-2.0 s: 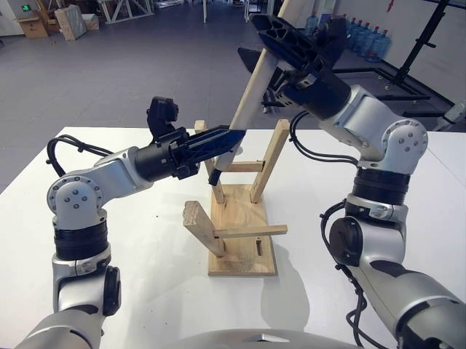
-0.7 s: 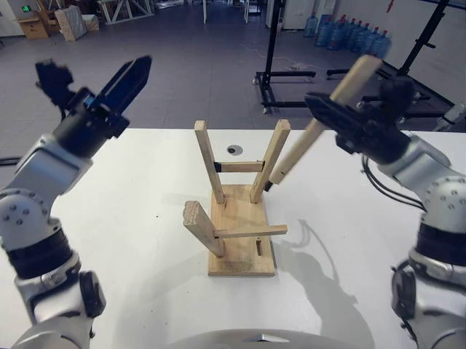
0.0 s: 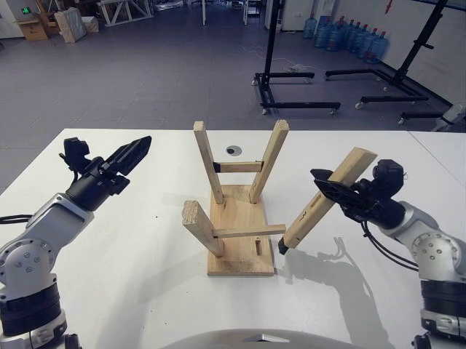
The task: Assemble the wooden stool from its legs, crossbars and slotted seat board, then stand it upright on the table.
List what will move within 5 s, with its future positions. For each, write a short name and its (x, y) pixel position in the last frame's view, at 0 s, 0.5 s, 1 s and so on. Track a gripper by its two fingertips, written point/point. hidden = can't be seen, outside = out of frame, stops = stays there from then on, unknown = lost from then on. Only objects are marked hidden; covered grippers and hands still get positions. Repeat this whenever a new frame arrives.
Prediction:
wooden leg with black tip: (328, 198) (324, 211) (309, 220) (308, 217) (306, 216) (304, 218) (298, 221) (292, 224) (281, 223) (257, 208) (234, 191)
wooden stool: (237, 206) (237, 206) (237, 206) (237, 205) (237, 204) (237, 204) (236, 205) (234, 205) (230, 202) (217, 189) (209, 174)
left gripper: (151, 137)/(148, 137) (157, 142)/(152, 142) (161, 145)/(157, 145) (164, 146)/(160, 147) (166, 148)/(162, 148) (168, 149)/(164, 150) (170, 150)/(166, 151) (172, 151)/(167, 152) (173, 146)/(164, 145) (172, 118)/(146, 104) (186, 120)/(158, 95)
right gripper: (314, 180)/(310, 171) (307, 206)/(305, 186) (293, 216)/(291, 196) (291, 211)/(290, 192) (289, 211)/(288, 191) (286, 217)/(285, 195) (279, 223)/(277, 200) (271, 228)/(269, 205) (260, 229)/(259, 206) (235, 211)/(238, 189) (213, 191)/(219, 172)

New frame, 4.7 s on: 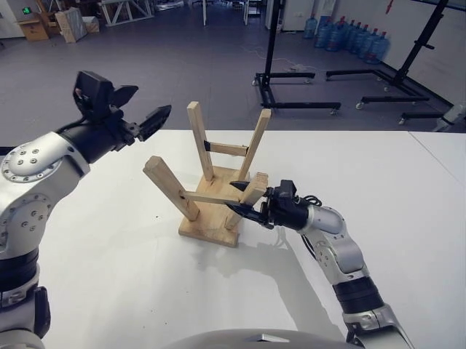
wooden leg with black tip: (247, 201) (225, 184) (227, 186) (236, 193) (245, 201) (245, 204) (239, 205) (243, 206) (246, 206) (247, 206) (229, 208)
wooden stool: (212, 183) (206, 169) (206, 172) (207, 179) (208, 186) (208, 188) (204, 188) (209, 188) (213, 188) stops
left gripper: (171, 106)/(138, 87) (197, 129)/(171, 101) (189, 146)/(164, 122) (173, 161)/(146, 145) (157, 177)/(129, 169) (162, 178)/(137, 163) (160, 180)/(134, 164) (165, 184)/(135, 168) (174, 181)/(143, 166) (184, 173)/(153, 160) (183, 157)/(153, 146)
right gripper: (225, 204)/(229, 182) (205, 183)/(212, 166) (207, 186)/(214, 168) (214, 194)/(220, 176) (221, 202)/(226, 184) (221, 206)/(226, 188) (215, 207)/(220, 188) (213, 220)/(222, 196) (224, 211)/(235, 185) (241, 187)/(256, 161) (273, 169)/(287, 143)

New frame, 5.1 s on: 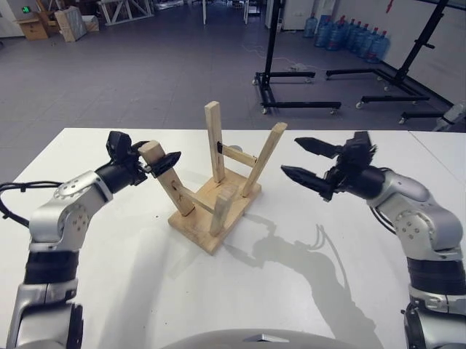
wooden leg with black tip: (224, 209) (191, 188) (192, 188) (196, 188) (196, 188) (195, 189) (195, 191) (194, 193) (197, 194) (197, 189) (197, 189)
wooden stool: (213, 186) (231, 175) (234, 174) (236, 174) (236, 174) (236, 178) (237, 197) (239, 217) (243, 222) (242, 217) (242, 217)
left gripper: (181, 153)/(151, 142) (211, 123)/(192, 107) (184, 98)/(163, 74) (202, 209)/(186, 180) (213, 189)/(193, 165) (209, 181)/(191, 170) (207, 166)/(195, 163) (205, 151)/(198, 157) (200, 153)/(193, 160) (171, 143)/(161, 156) (123, 221)/(110, 209)
right gripper: (281, 167)/(294, 140) (290, 143)/(302, 117) (278, 165)/(287, 138) (280, 180)/(291, 154) (273, 183)/(283, 161) (268, 173)/(272, 161) (267, 166)/(269, 162) (265, 159)/(267, 164) (269, 152)/(273, 161) (292, 140)/(299, 153) (345, 216)/(356, 202)

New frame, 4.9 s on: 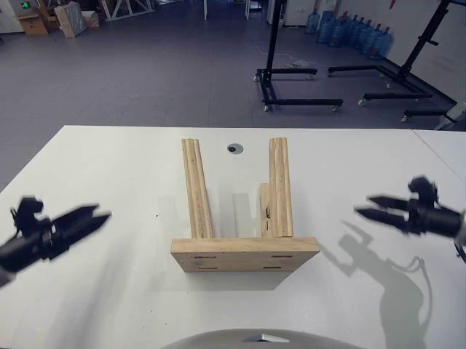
wooden leg with black tip: (197, 189) (197, 189) (197, 189) (199, 178) (203, 162) hidden hidden (195, 153) (192, 151) stops
wooden stool: (242, 217) (242, 217) (242, 217) (243, 210) (241, 186) (232, 154) (232, 151) (237, 161) (234, 159) stops
left gripper: (111, 214)/(99, 206) (167, 251)/(155, 224) (201, 265)/(190, 235) (200, 242)/(189, 224) (195, 188)/(188, 184) (186, 123)/(182, 135) (183, 118)/(179, 131) (190, 129)/(186, 141) (169, 112)/(164, 137) (138, 113)/(120, 137) (145, 157)/(101, 166)
right gripper: (354, 209)/(366, 198) (310, 244)/(316, 219) (280, 268)/(285, 238) (282, 250)/(287, 233) (277, 205)/(284, 200) (259, 153)/(265, 160) (267, 127)/(271, 138) (274, 122)/(276, 137) (287, 110)/(288, 141) (316, 114)/(329, 138) (323, 147)/(368, 156)

